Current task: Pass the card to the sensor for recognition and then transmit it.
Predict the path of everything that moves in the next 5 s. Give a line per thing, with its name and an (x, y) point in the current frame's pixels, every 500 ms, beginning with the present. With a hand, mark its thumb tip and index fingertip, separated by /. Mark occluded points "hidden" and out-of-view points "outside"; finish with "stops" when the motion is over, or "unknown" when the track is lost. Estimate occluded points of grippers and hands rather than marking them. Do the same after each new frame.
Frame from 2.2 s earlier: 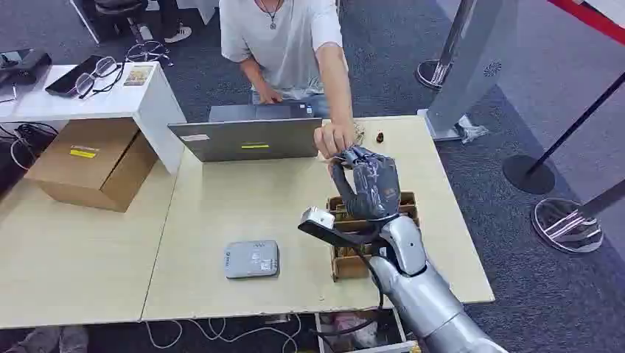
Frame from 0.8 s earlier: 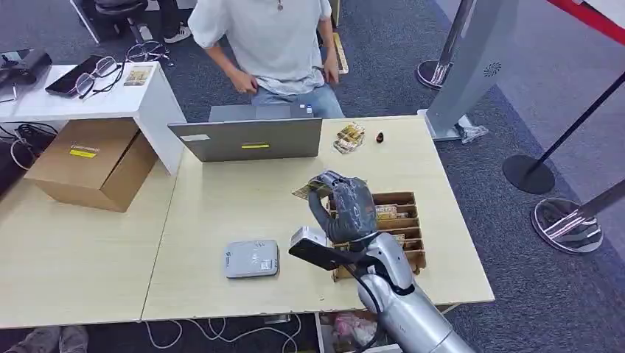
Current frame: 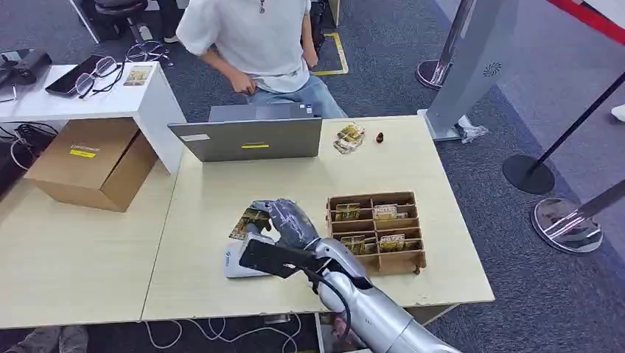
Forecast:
dark yellow picture card: (250, 223) (246, 239) (242, 255) (237, 259) (231, 256) (236, 254) (242, 251) (243, 251) (244, 253) (246, 254) (250, 253)
robot hand: (251, 227)/(253, 206) (247, 243)/(245, 223) (243, 259)/(237, 241) (238, 264)/(230, 246) (232, 261)/(224, 244) (237, 260)/(231, 240) (243, 258)/(238, 236) (243, 257)/(239, 234) (244, 258)/(240, 236) (246, 258)/(242, 236) (250, 258)/(246, 236)
human hand on the left: (255, 84)/(252, 95) (256, 88)/(252, 97) (256, 91)/(253, 99) (258, 94)/(254, 101) (260, 96)/(257, 102) (262, 96)/(259, 103) (264, 97)/(261, 104) (260, 90)/(257, 96) (258, 81)/(254, 86) (258, 74)/(253, 81) (256, 70)/(252, 78)
human hand on the right: (306, 63)/(312, 69) (302, 63)/(306, 70) (298, 63)/(301, 72) (300, 67)/(302, 74) (306, 72)/(308, 78) (310, 76)/(312, 82) (314, 79)/(316, 85) (312, 76)/(313, 83) (311, 74)/(312, 82) (311, 72)/(312, 79) (312, 68)/(313, 75)

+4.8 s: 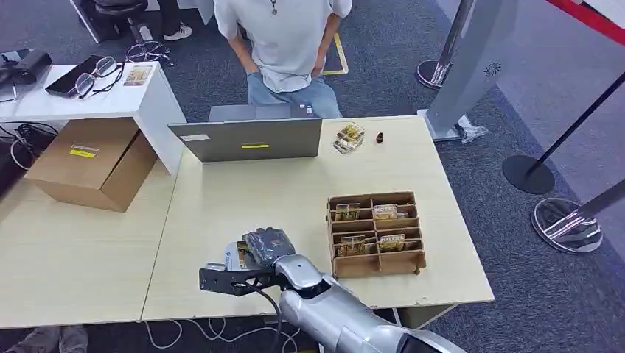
dark yellow picture card: (248, 254) (252, 253) (256, 251) (258, 251) (255, 254) (231, 251) (253, 190) (276, 129) (294, 81) hidden hidden
robot hand: (248, 258)/(244, 237) (252, 256)/(249, 235) (256, 256)/(252, 233) (258, 256)/(254, 233) (255, 257)/(251, 236) (231, 255)/(228, 233) (253, 196)/(252, 176) (275, 138)/(276, 119) (294, 93)/(296, 72) (296, 101)/(299, 67) (299, 109)/(302, 62)
human hand on the left: (259, 70)/(254, 77) (253, 70)/(250, 79) (262, 51)/(260, 61) (271, 45)/(274, 57) (278, 65)/(278, 77) (288, 73)/(287, 84) (281, 75)/(280, 85) (275, 76)/(274, 85) (269, 77)/(268, 86) (267, 80)/(266, 88) (266, 82)/(265, 90)
human hand on the right: (313, 70)/(314, 77) (311, 64)/(311, 72) (269, 46)/(265, 54) (274, 44)/(269, 51) outside outside outside outside outside outside outside

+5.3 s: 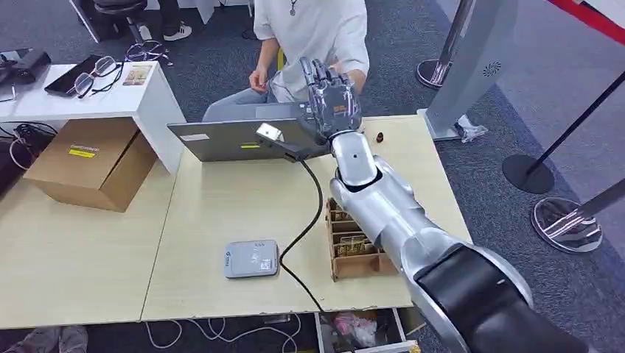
robot hand: (301, 113)/(304, 59) (325, 136)/(322, 78) (349, 159)/(341, 97) (373, 182)/(359, 116) (392, 185)/(371, 126) (410, 188)/(382, 136) (429, 190)/(394, 145) (429, 219)/(395, 175) (434, 273)/(398, 220) (423, 277)/(391, 225) (409, 269)/(382, 222)
human hand on the left: (265, 83)/(264, 91) (263, 71)/(263, 79) (261, 58)/(263, 67) (259, 46)/(263, 56) (271, 60)/(274, 70) (284, 74)/(285, 84) (297, 89)/(296, 97) (292, 95)/(288, 103) (281, 98)/(277, 105) (283, 99)/(279, 105) (292, 98)/(287, 104)
human hand on the right: (329, 68)/(331, 74) (332, 89)/(339, 97) (336, 111)/(346, 119) (339, 132)/(353, 141) (346, 132)/(359, 144) (354, 133)/(365, 146) (361, 134)/(371, 148) (363, 132)/(376, 143) stops

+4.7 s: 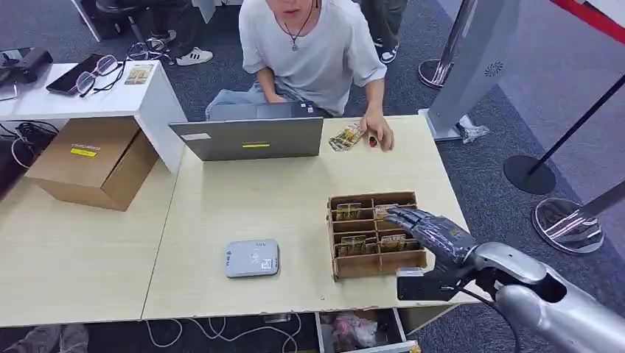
robot hand: (415, 268)/(386, 216) (405, 269)/(380, 226) (403, 263)/(378, 218) (400, 258)/(376, 210) (404, 262)/(381, 215) (407, 265)/(386, 217) (404, 265)/(384, 221) (391, 260)/(375, 226) (387, 256)/(377, 232) (389, 252)/(375, 218) (394, 251)/(378, 214)
human hand on the left: (286, 99)/(281, 105) (296, 97)/(290, 103) (296, 97)/(290, 103) (296, 97)/(290, 103) (296, 96)/(290, 103) (298, 96)/(292, 102) (301, 97)/(294, 102) (302, 97)/(295, 102) (302, 97)/(295, 102) (301, 96)/(294, 102) (282, 90)/(278, 97)

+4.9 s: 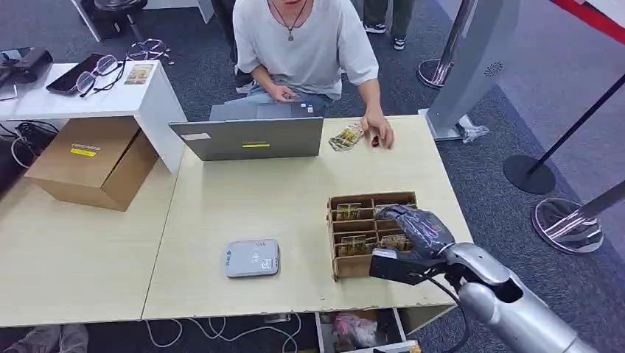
light yellow printed card: (393, 244) (393, 244) (393, 244) (393, 244) (393, 244) (393, 245) (393, 247) (391, 242) (390, 234) (389, 221) (367, 165)
robot hand: (393, 252)/(376, 215) (397, 248)/(384, 214) (397, 244)/(381, 212) (399, 248)/(382, 217) (404, 263)/(391, 232) (402, 260)/(395, 241) (402, 252)/(399, 243) (401, 245)/(397, 236) (401, 235)/(395, 225) (404, 216)/(394, 208) (384, 161)/(376, 150)
human hand on the left: (296, 95)/(290, 100) (228, 73)/(231, 84) (228, 79)/(231, 89) (228, 83)/(231, 93) (228, 83)/(231, 93) (229, 82)/(231, 93) (231, 82)/(231, 93) (254, 86)/(254, 96) (269, 92)/(268, 102) (273, 98)/(268, 109) (273, 97)/(265, 106)
human hand on the right: (364, 130)/(382, 139) (368, 126)/(387, 136) (369, 129)/(386, 138) (369, 132)/(386, 139) (369, 132)/(386, 139) (370, 132)/(386, 139) (369, 131)/(387, 139) (374, 101)/(389, 112) (378, 90)/(386, 106) (380, 108)/(374, 134) (372, 115)/(367, 138)

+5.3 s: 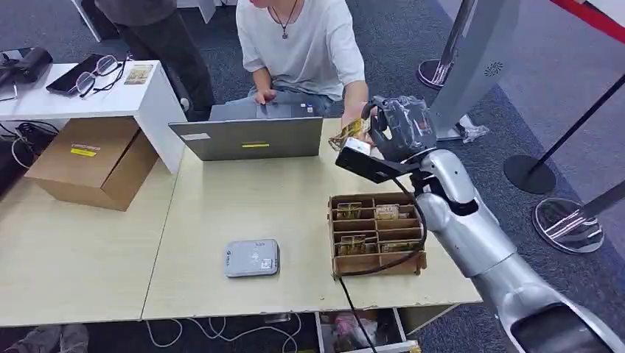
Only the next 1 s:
light yellow printed card: (355, 131) (353, 114) (352, 97)
robot hand: (372, 128)/(365, 115) (371, 131)/(365, 98) (369, 134)/(364, 81)
human hand on the right: (367, 119)/(362, 140) (359, 104)/(361, 116) (351, 90)/(359, 93)

